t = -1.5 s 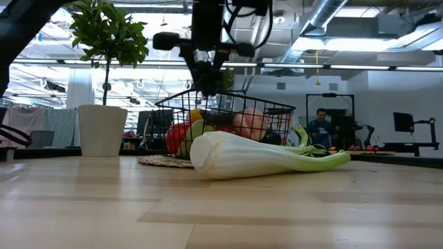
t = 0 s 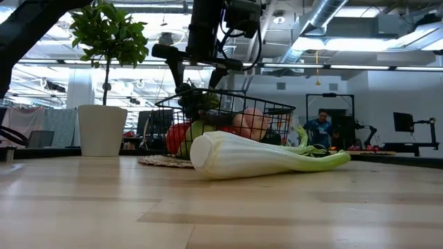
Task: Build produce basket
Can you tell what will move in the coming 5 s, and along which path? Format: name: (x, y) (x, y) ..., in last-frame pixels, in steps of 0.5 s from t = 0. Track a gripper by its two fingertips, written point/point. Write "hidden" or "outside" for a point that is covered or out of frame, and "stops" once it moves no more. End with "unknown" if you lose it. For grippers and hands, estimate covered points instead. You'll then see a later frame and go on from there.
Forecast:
pale green celery bunch: (263, 155) (263, 155) (263, 155) (259, 153) (260, 153) (277, 115) (300, 51) hidden hidden hidden hidden
robot's left gripper: (181, 98)/(206, 103) (199, 77)/(223, 76) (251, 64)/(278, 50) (257, 151)/(290, 159) (259, 175)/(280, 180) (287, 171)/(295, 171) (327, 83)/(336, 80) (303, 2)/outside outside outside outside

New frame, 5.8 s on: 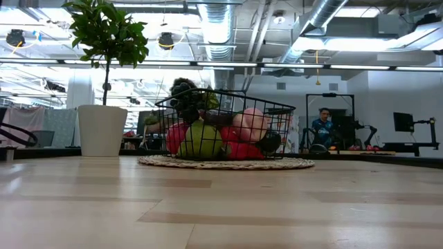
dark grape bunch: (193, 102) (193, 102) (193, 103) (192, 103) (186, 103) (180, 103) stops
pale green celery bunch: hidden (219, 44) (227, 84) (227, 102) (223, 101) (219, 101) stops
robot's left gripper: outside (209, 48)/(213, 47) (211, 91)/(210, 92) (211, 111)/(211, 113) (197, 115)/(196, 117) (200, 115)/(199, 118) (202, 84)/(201, 85) outside outside outside outside
robot's right gripper: outside outside outside outside outside outside outside outside outside outside/(368, 18) (365, 38)/(371, 62)

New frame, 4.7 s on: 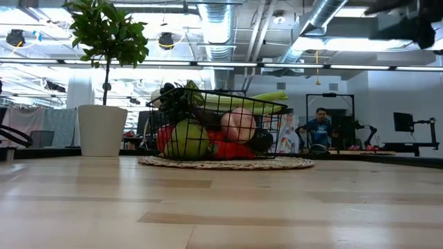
robot's left gripper: outside (112, 10)/outside (112, 49)/(93, 13) (115, 63)/(99, 31) (114, 65)/(100, 30) (114, 65)/(99, 30) (114, 65)/(99, 30) (114, 65)/(99, 30) (114, 65)/(99, 30) (114, 68)/(99, 33) (114, 69)/(100, 35)
robot's right gripper: (365, 16)/(369, 41) (366, 49)/(371, 71) (376, 72)/(377, 98) (376, 73)/(377, 99) (380, 83)/(380, 108) (385, 91)/(381, 110) (376, 68)/(376, 95) (348, 19)/(350, 50) (352, 38)/(344, 63) (345, 67)/(340, 87) (345, 68)/(340, 88)

